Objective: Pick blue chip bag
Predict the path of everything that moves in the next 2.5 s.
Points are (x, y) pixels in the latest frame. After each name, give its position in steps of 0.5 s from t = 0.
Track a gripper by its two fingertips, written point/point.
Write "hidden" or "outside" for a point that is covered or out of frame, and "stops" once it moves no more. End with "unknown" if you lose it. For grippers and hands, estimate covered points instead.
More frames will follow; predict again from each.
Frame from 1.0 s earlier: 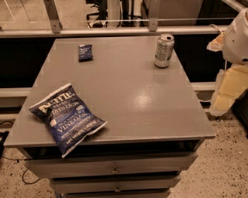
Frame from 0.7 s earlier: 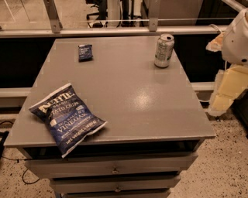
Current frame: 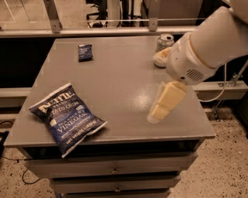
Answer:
robot gripper with yellow fingers: (152, 121)/(154, 59) (102, 130)/(111, 72) (74, 138)/(87, 83) (63, 140)/(79, 95) (64, 132)/(75, 105) (67, 125)/(74, 112)

